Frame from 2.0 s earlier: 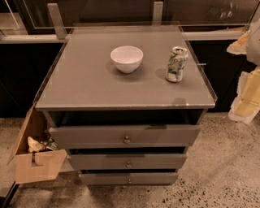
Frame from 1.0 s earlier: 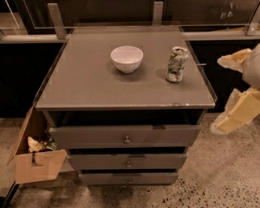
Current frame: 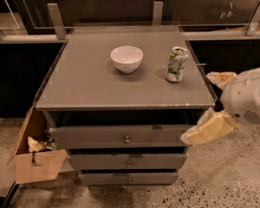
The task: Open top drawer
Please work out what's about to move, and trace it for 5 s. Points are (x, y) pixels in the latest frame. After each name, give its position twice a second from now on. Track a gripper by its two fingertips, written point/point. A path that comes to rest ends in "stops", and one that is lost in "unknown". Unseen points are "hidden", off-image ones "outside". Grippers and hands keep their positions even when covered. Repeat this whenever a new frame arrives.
robot gripper: (207, 76)/(182, 139) (198, 86)/(172, 147) (195, 94)/(167, 154) (193, 101)/(165, 156) (190, 108)/(162, 158) (183, 119)/(169, 145) (176, 130)/(175, 133) (176, 133)/(174, 137) (170, 134)/(168, 137) (164, 135)/(162, 138) (163, 134)/(161, 137)

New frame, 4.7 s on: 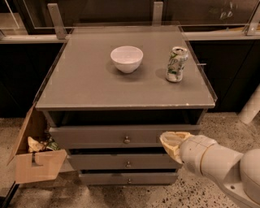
robot gripper: (162, 135)/(160, 138) (163, 134)/(161, 136) (164, 132)/(162, 134) (164, 129)/(162, 132) (163, 125)/(161, 127) (162, 120)/(159, 123) (160, 115)/(157, 118) (159, 111)/(156, 114) (157, 113)/(154, 115) (156, 115)/(153, 117) (156, 116)/(153, 119)

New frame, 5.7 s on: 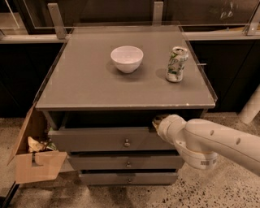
gray wooden drawer: (126, 124) (126, 126) (126, 128) (126, 130) (126, 131) (126, 132) (126, 134) (126, 134) (126, 136) (125, 139) (125, 141)
robot gripper: (155, 119)/(153, 121) (154, 122)/(152, 125) (154, 125)/(151, 128) (153, 127)/(151, 130) (153, 128)/(150, 131) (153, 128)/(150, 131) (153, 130)/(151, 134) (153, 130)/(151, 133) (153, 131)/(151, 134) (154, 134)/(152, 137) (156, 138)/(154, 142)

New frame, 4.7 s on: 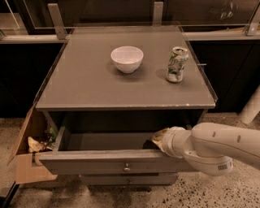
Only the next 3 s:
gray wooden drawer: (125, 140) (125, 141) (125, 143) (125, 147) (125, 151) (124, 161) (124, 166)
robot gripper: (154, 135)/(152, 138) (156, 139)/(154, 143) (158, 142)/(155, 145) (158, 146)/(156, 150) (160, 152)/(157, 157) (174, 144)/(151, 177) (178, 140)/(148, 186)

